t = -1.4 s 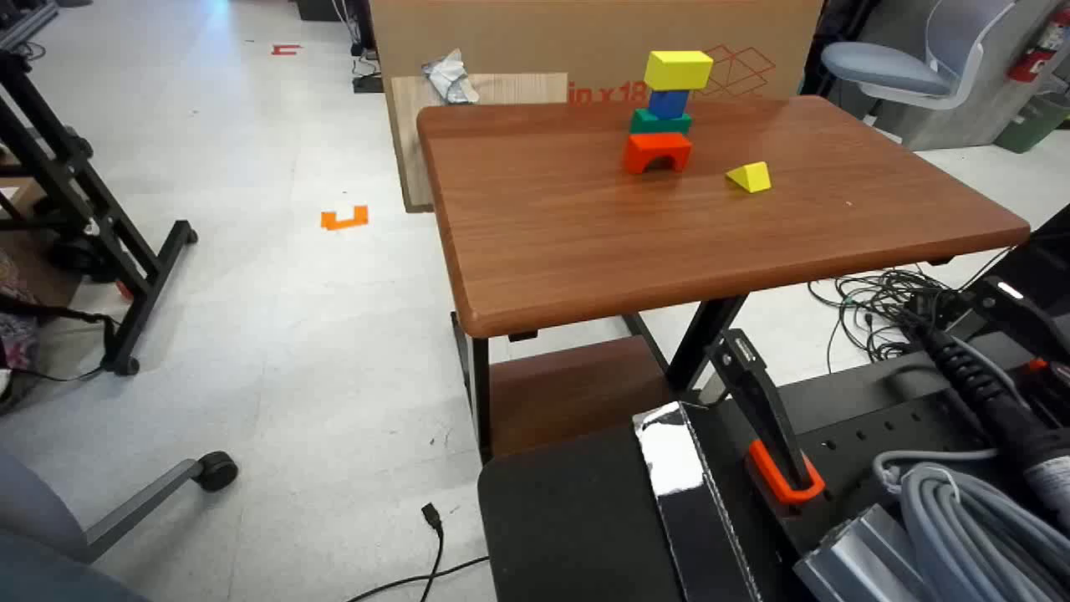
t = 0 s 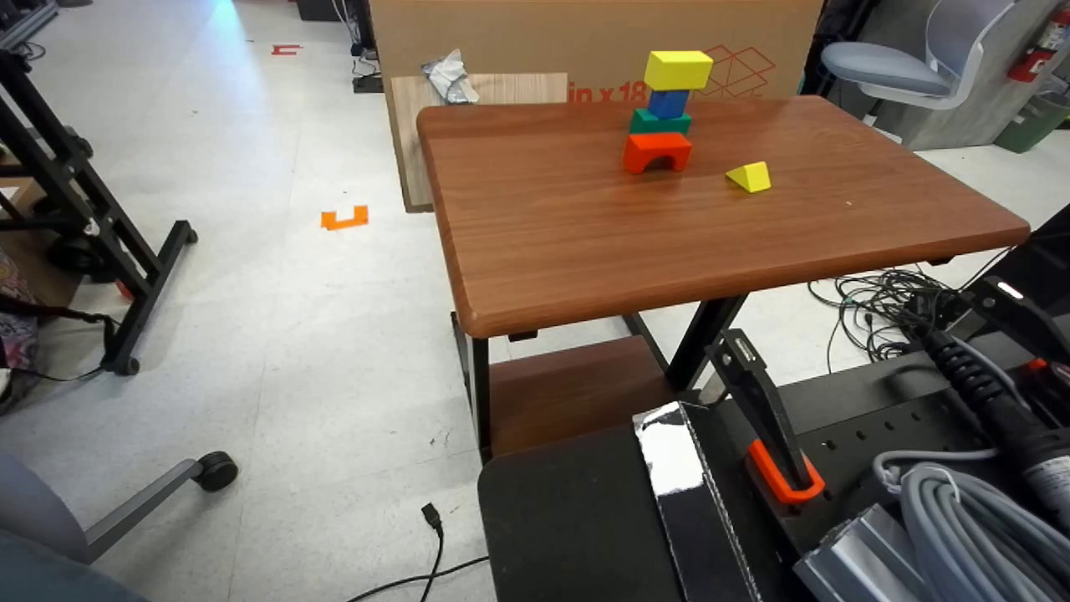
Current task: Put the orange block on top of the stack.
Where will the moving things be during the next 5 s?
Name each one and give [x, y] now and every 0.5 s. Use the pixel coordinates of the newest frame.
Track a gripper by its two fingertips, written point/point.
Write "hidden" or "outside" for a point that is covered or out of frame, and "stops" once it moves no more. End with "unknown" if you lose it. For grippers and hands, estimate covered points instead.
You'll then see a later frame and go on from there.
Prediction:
orange arch block: [657, 152] [657, 152] [657, 152] [657, 152] [657, 152] [657, 152] [657, 152] [655, 152] [654, 146] [683, 94] [720, 35]
gripper: outside outside outside [811, 62]/[721, 62] [756, 100]/[675, 104] [724, 131]/[650, 139] [706, 132]/[634, 140] [682, 145]/[618, 152] [677, 145]/[625, 149] [704, 103]/[647, 103] [754, 22]/[693, 18]

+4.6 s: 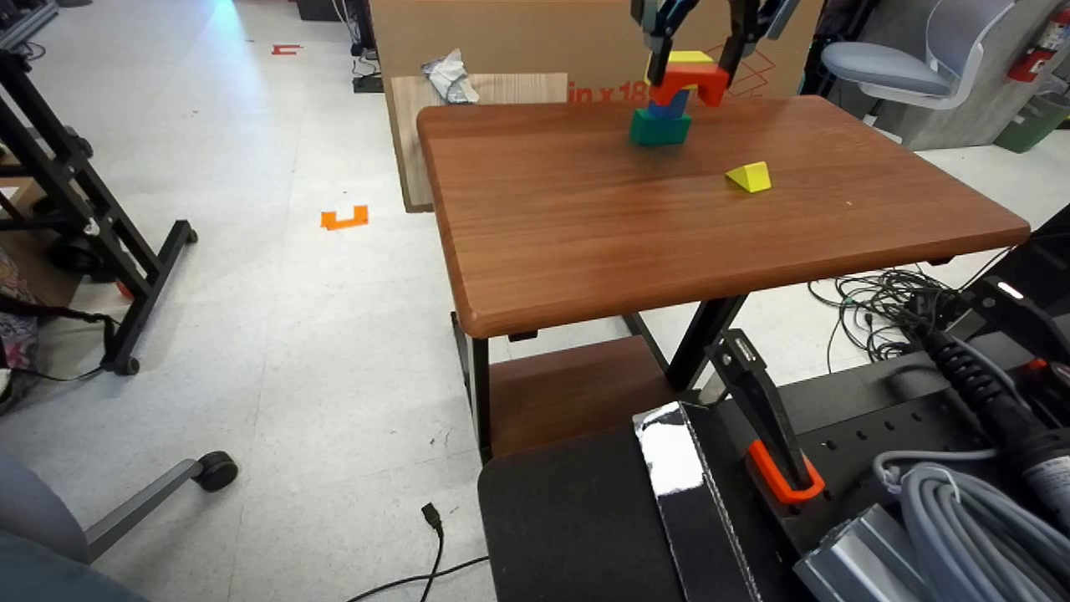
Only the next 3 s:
orange arch block: [689, 84] [728, 23] [736, 0] [709, 8] [687, 22] [684, 28] [682, 34]
gripper: [715, 88]/[656, 87] [761, 13]/[700, 9] [761, 0]/outside [732, 8]/[678, 11] [709, 23]/[659, 28] [706, 31]/[658, 36] [724, 22]/[654, 28]

